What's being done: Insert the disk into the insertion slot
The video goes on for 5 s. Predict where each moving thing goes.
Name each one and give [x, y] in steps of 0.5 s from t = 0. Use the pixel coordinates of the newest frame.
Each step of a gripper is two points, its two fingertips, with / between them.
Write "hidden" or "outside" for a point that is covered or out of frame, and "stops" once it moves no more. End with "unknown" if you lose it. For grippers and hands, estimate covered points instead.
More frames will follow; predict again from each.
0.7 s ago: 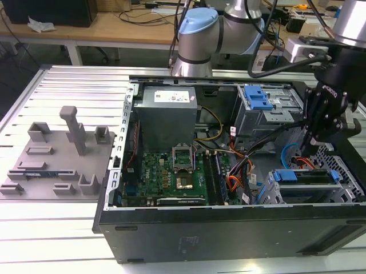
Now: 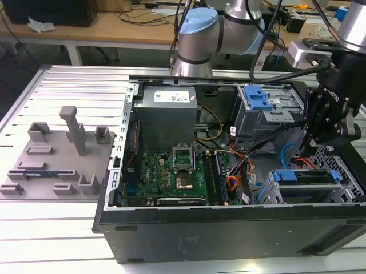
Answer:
gripper: [306, 150]/[307, 153] [307, 151]/[308, 154] [307, 152]/[309, 154] [308, 152]/[309, 154] [310, 157]/[312, 160] [310, 157]/[311, 160] [311, 159]/[313, 162] [311, 161]/[313, 164] [311, 162]/[313, 165] stops

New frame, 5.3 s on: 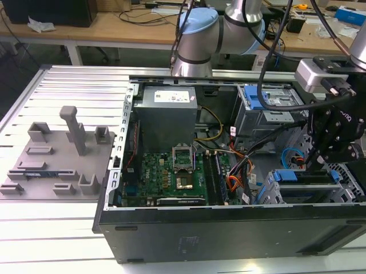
gripper: [312, 164]/[314, 167] [311, 165]/[313, 168] [311, 165]/[313, 168] [311, 166]/[313, 169] [311, 167]/[312, 169] [310, 167]/[312, 170] [308, 167]/[312, 174] [308, 163]/[315, 175] [314, 155]/[321, 167] [323, 143]/[332, 156] [325, 140]/[334, 152]

